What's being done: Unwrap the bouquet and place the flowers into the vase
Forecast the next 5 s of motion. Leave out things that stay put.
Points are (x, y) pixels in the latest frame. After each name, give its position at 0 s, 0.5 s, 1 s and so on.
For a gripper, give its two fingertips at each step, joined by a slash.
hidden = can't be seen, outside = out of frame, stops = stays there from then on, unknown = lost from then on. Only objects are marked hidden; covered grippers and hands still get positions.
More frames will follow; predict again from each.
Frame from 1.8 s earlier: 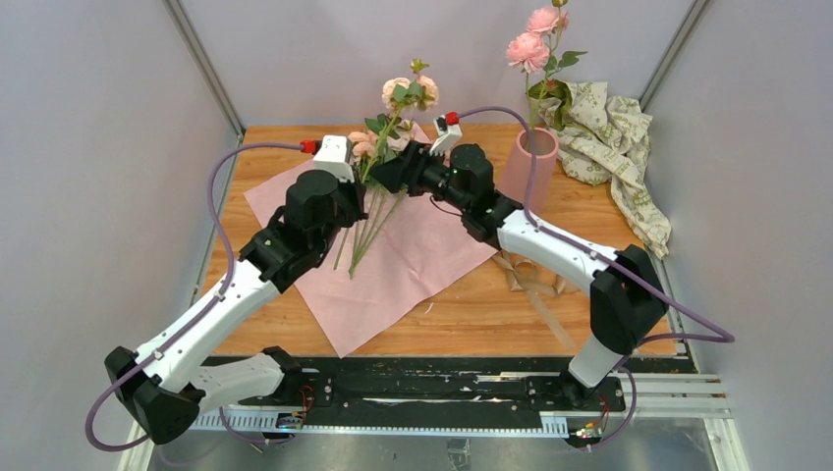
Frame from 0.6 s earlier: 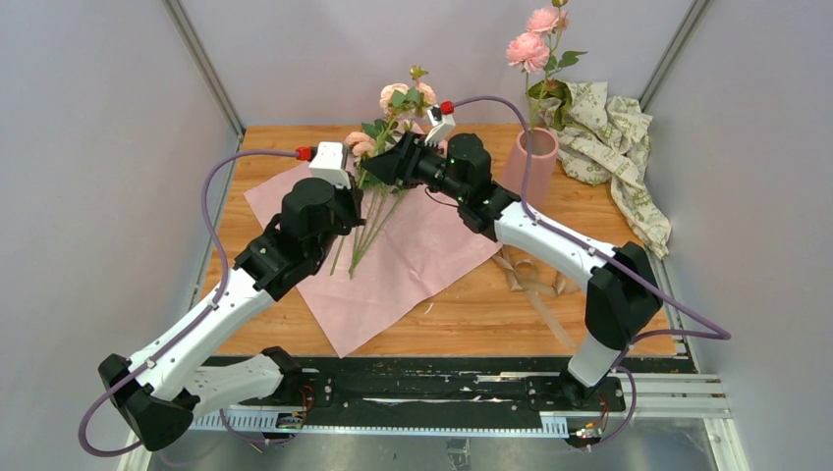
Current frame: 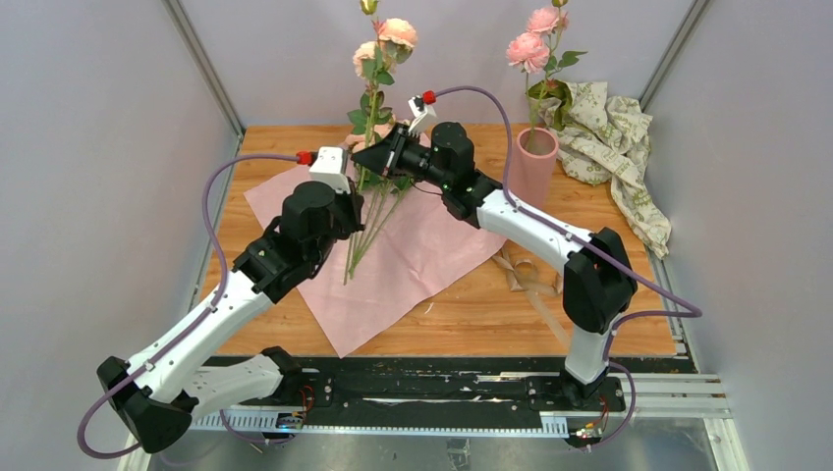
peach rose stem with a bud: (375, 111) (426, 92) (477, 74) (529, 55) (554, 55) (577, 55) (547, 81) (522, 101) (519, 100) stops
robot's left gripper: (362, 196)/(362, 196) (368, 201)/(368, 201) (353, 197)/(389, 200) (360, 207)/(399, 211) (359, 207)/(398, 211) (360, 209)/(399, 212) (362, 211)/(400, 214) (364, 201)/(391, 202) (364, 215)/(387, 219) (384, 213)/(402, 219) (393, 219)/(393, 219)
robot's right gripper: (355, 156)/(355, 156) (372, 169)/(372, 169) (397, 162)/(397, 162) (487, 95)/(487, 95) (552, 57)/(552, 57) (541, 92)/(541, 92) (514, 124)/(549, 117) (534, 144)/(573, 140) (530, 165)/(564, 159) (538, 168)/(562, 164) (535, 172)/(558, 167)

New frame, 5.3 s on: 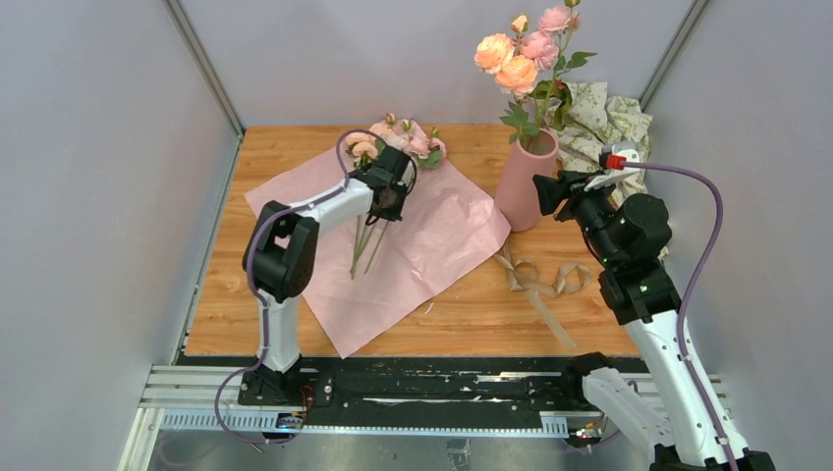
pink rose stem: (405, 183) (434, 146) (408, 141) (387, 136) (379, 130) (438, 108) (540, 62) (558, 45) (548, 95) (559, 110) (562, 115)
robot's left gripper: (394, 217)/(394, 217) (413, 184)/(413, 184) (380, 195)/(380, 195) (382, 196)/(382, 196) (384, 199)/(384, 199) (351, 188)/(393, 195) (354, 195)/(397, 200) (354, 195)/(397, 200) (353, 196)/(396, 200) (353, 182)/(389, 184) (365, 208)/(389, 212)
robot's right gripper: (536, 175)/(557, 171) (499, 184)/(525, 175) (417, 180)/(444, 165) (379, 173)/(406, 156) (376, 160)/(376, 160) (418, 144)/(418, 144) (538, 73)/(538, 73) (552, 49)/(552, 49) (525, 99)/(561, 91) (547, 115)/(588, 107) (549, 123)/(573, 117)

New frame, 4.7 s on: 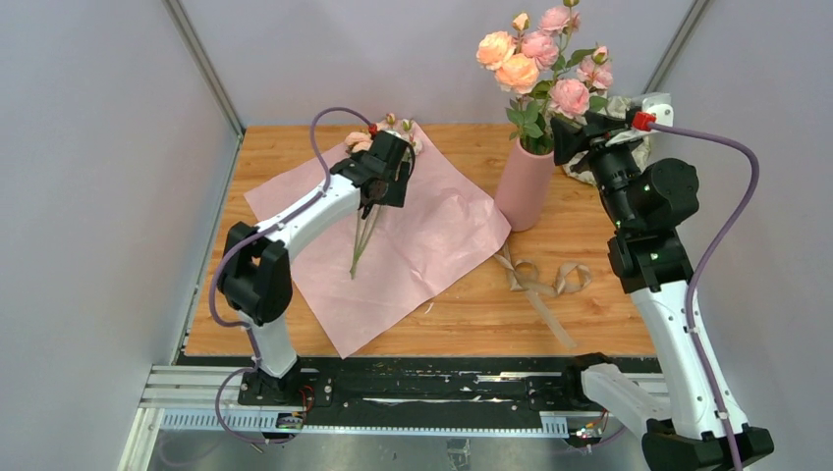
pale blush rose stem: (388, 182) (388, 182) (388, 182) (393, 183) (420, 155) (404, 169) (401, 160) (390, 142) (359, 123) (377, 103) (465, 82)
large peach rose stem: (374, 183) (374, 183) (374, 183) (377, 183) (424, 168) (408, 185) (408, 187) (404, 194) (380, 204) stops
robot's left gripper: (361, 193)/(393, 197) (370, 211)/(393, 214) (376, 220)/(397, 223) (387, 220)/(387, 220) (410, 180)/(410, 180) (392, 189)/(392, 189) (388, 189)/(388, 189) (382, 188)/(382, 188) (374, 193)/(374, 193) (369, 192)/(382, 195) (358, 188)/(397, 196)
robot's right gripper: (554, 117)/(584, 111) (544, 125)/(567, 120) (541, 128)/(563, 123) (539, 132)/(561, 126) (539, 135)/(560, 129) (528, 147)/(547, 141) (422, 190)/(446, 175) (375, 164)/(398, 150) (366, 150)/(366, 149) (381, 154)/(381, 154) (473, 100)/(473, 100)

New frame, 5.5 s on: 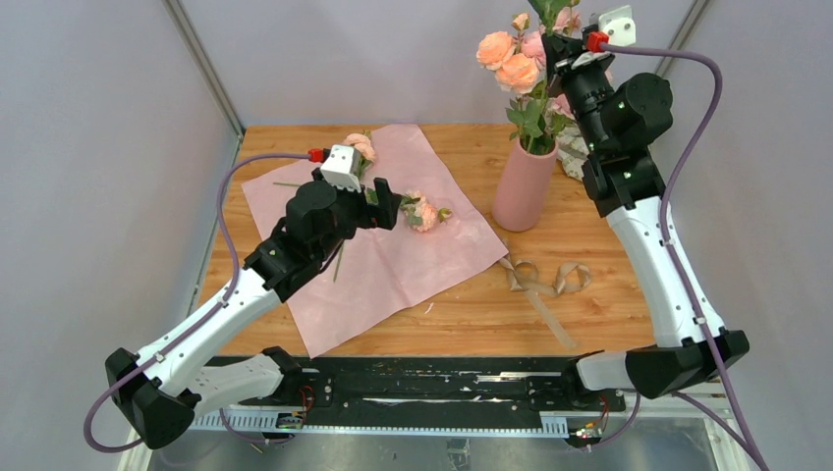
pale blush rose stem: (552, 36) (547, 54) (546, 94) (559, 132) stops
large peach rose stem: (380, 204) (380, 204) (380, 204) (380, 204) (380, 204) (380, 204) (380, 204) (380, 204) (382, 205) (388, 186) (396, 154)
robot's left gripper: (361, 187)/(400, 195) (358, 188)/(397, 195) (362, 190)/(402, 197) (352, 169)/(387, 169) (342, 187)/(371, 185) (346, 184)/(374, 185) (364, 188)/(375, 200) (366, 180)/(369, 192) (368, 198)/(369, 209) (373, 202)/(373, 202) (377, 189)/(377, 190)
robot's right gripper: (546, 34)/(546, 34) (541, 56)/(541, 56) (533, 104)/(549, 98) (548, 122)/(587, 113) (561, 135)/(603, 122) (545, 138)/(582, 124) (534, 141)/(568, 125) (529, 140)/(562, 126) (526, 143)/(558, 130) stops

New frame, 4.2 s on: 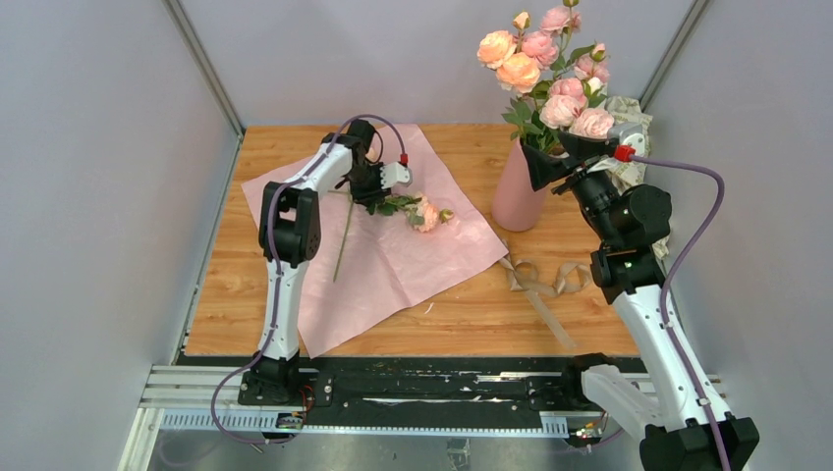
large peach rose stem: (383, 206) (391, 174) (399, 141) (407, 114) (411, 110) (416, 108) (412, 117) (405, 131) (415, 121) (439, 100) (490, 76)
robot's left gripper: (370, 197)/(371, 206) (374, 199)/(374, 200) (382, 160)/(383, 160) (398, 133)/(398, 133) (415, 132)/(415, 132) (420, 144)/(420, 144) (421, 152)/(421, 152) (419, 155)/(420, 156) (396, 168)/(415, 186) (369, 178)/(397, 192) (344, 184)/(381, 188)
robot's right gripper: (525, 145)/(557, 132) (525, 146)/(556, 133) (521, 148)/(551, 136) (480, 167)/(507, 148) (406, 194)/(430, 168) (397, 183)/(419, 156) (398, 171)/(409, 159) (401, 169)/(401, 169) (416, 161)/(416, 161) (434, 150)/(434, 150) (487, 130)/(487, 130)

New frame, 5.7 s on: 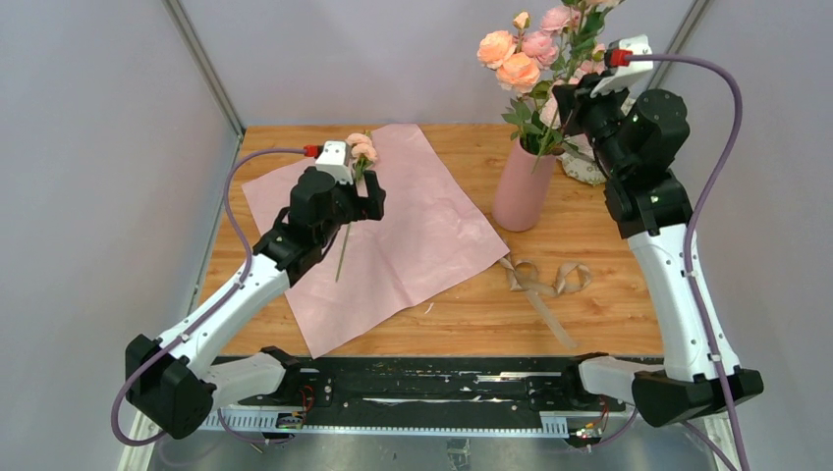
large peach rose stem: (579, 52) (578, 33) (545, 77) (542, 88) stops
slender peach rose stem: (353, 194) (353, 194) (353, 194) (353, 194) (353, 194) (359, 193) (400, 156) (420, 145) (428, 141) (431, 127) (444, 91)
robot's left gripper: (348, 188)/(384, 191) (348, 191)/(385, 194) (348, 201)/(385, 201) (329, 197)/(365, 193) (343, 195)/(369, 195) (360, 204)/(360, 204) (383, 168)/(383, 168) (410, 163)/(410, 163) (419, 167)/(419, 167) (422, 177)/(422, 177) (385, 161)/(425, 177)
robot's right gripper: (558, 86)/(558, 86) (561, 54)/(561, 54) (525, 87)/(554, 79) (542, 90)/(579, 79) (563, 102)/(603, 89) (562, 109)/(600, 97) (545, 117)/(579, 102) (449, 150)/(476, 129) (418, 149)/(443, 129) (421, 135)/(421, 135) (449, 100)/(449, 100)

